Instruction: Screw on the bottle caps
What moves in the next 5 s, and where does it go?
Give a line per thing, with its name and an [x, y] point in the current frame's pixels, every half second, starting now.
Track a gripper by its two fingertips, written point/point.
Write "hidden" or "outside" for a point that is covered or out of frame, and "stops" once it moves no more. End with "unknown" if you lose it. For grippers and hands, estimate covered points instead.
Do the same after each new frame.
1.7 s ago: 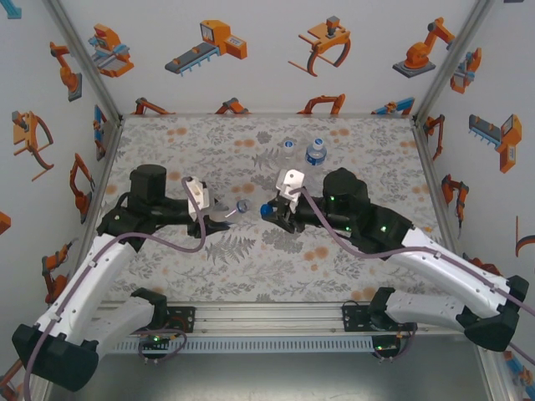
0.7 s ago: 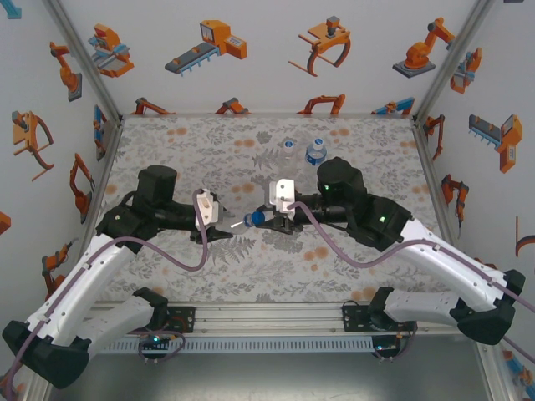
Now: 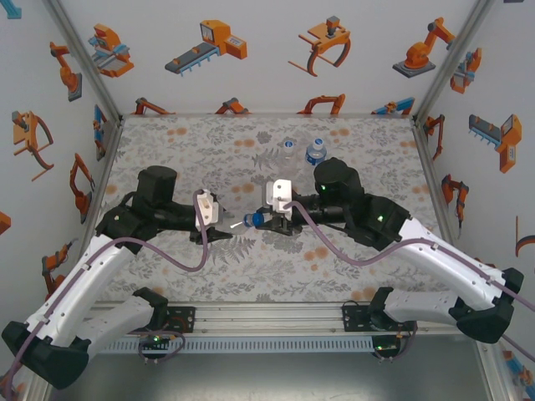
clear plastic bottle with blue label: [232, 224] [232, 224] [232, 227] [231, 231] [231, 233] [231, 234] [232, 233] [236, 229] [239, 225] [243, 225] [245, 229]
blue bottle cap: [257, 219] [256, 220] [253, 224] [250, 230] [250, 232] [252, 230] [255, 228] [257, 222] [259, 216] [262, 216] [264, 221]
robot's left gripper: [237, 215]/[236, 233] [237, 216]/[237, 233] [238, 219]/[237, 235] [240, 224]/[238, 240] [238, 224]/[236, 240] [238, 222]/[237, 238] [238, 225]/[237, 241] [242, 220]/[243, 235] [244, 217]/[246, 231] [248, 216]/[249, 232] [253, 220]/[251, 236]
robot's right gripper: [250, 222]/[251, 208] [248, 224]/[247, 210] [247, 231]/[246, 217] [248, 239]/[244, 226] [243, 234]/[241, 221] [243, 217]/[247, 209] [247, 212]/[253, 215] [253, 200]/[258, 207] [256, 195]/[261, 203] [257, 186]/[265, 197] [282, 166]/[291, 170]

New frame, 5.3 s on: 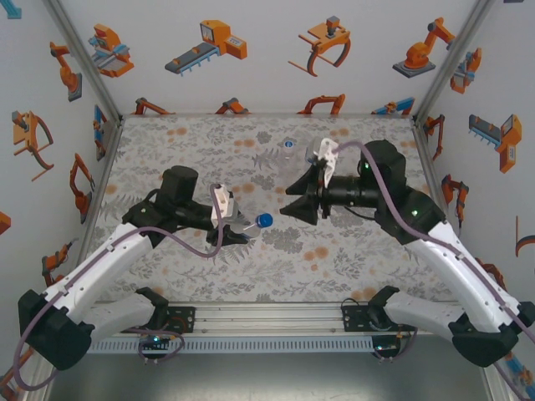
clear plastic bottle with blue label: [245, 229] [245, 231] [245, 232] [242, 231] [242, 225] [246, 226] [246, 230] [245, 229] [244, 222] [243, 213] [247, 216]
blue bottle cap: [264, 221] [264, 223] [264, 224] [262, 222] [261, 216] [266, 218] [265, 222] [264, 221] [262, 213] [262, 201] [265, 207]
robot's left gripper: [253, 220]/[251, 236] [253, 223]/[250, 239] [253, 224]/[250, 239] [251, 223]/[249, 238] [248, 216]/[249, 231] [254, 218]/[253, 233] [254, 222]/[251, 238] [254, 224]/[251, 239] [252, 212]/[252, 228] [248, 200]/[251, 216] [253, 208]/[253, 223]
robot's right gripper: [278, 197]/[283, 180] [261, 229]/[259, 209] [259, 229]/[257, 216] [257, 212]/[263, 205] [263, 197]/[271, 201] [269, 191]/[282, 179] [264, 225]/[262, 202] [259, 226]/[258, 213] [261, 196]/[268, 192] [269, 181]/[274, 187] [271, 180]/[283, 171]

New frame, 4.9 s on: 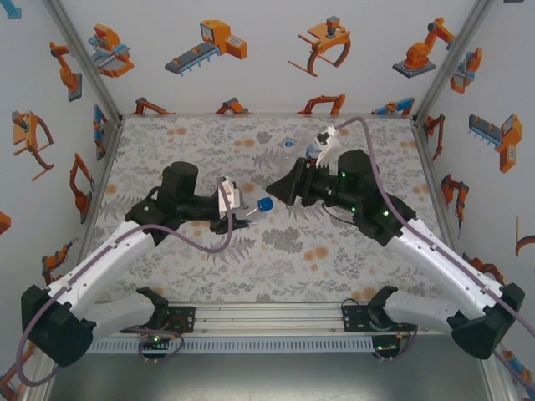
clear plastic bottle with blue label: [247, 214] [247, 226] [248, 227] [248, 228] [247, 223] [244, 214] [246, 219] [247, 225] [248, 228] [248, 229] [246, 222]
blue bottle cap: [265, 205] [267, 217] [267, 219] [267, 220] [265, 215] [262, 203] [264, 210] [266, 216] [267, 221] [267, 221] [264, 212]
robot's left gripper: [252, 205]/[253, 220] [255, 217]/[253, 233] [256, 219]/[253, 234] [256, 220]/[253, 235] [255, 215]/[254, 230] [250, 204]/[252, 218] [255, 205]/[256, 220] [255, 219]/[253, 234] [255, 221]/[253, 236] [256, 222]/[253, 236] [252, 216]/[252, 231]
robot's right gripper: [274, 172]/[286, 171] [269, 219]/[267, 195] [265, 227]/[261, 210] [263, 225]/[260, 212] [259, 207]/[262, 197] [270, 185]/[274, 191] [274, 173]/[284, 174] [273, 214]/[273, 191] [269, 230]/[265, 210] [263, 224]/[262, 213] [260, 202]/[265, 197]

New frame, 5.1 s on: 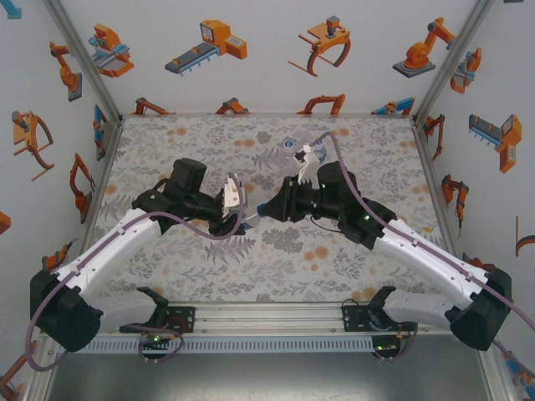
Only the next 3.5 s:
clear plastic bottle with blue label: [245, 221] [255, 214] [275, 200] [295, 186] stops
blue bottle cap: [263, 210] [273, 198] [285, 185] [296, 171] stops
robot's left gripper: [252, 212]/[252, 226] [250, 194]/[255, 225] [240, 189]/[250, 220] [235, 189]/[247, 220] [227, 181]/[244, 208] [183, 185]/[210, 198] [157, 192]/[185, 193] [157, 189]/[184, 188]
robot's right gripper: [263, 194]/[269, 193] [277, 180]/[284, 183] [293, 164]/[302, 163] [289, 158]/[299, 156] [293, 143]/[318, 139] [359, 188]/[389, 190] [366, 187]/[394, 192] [362, 187]/[389, 190]

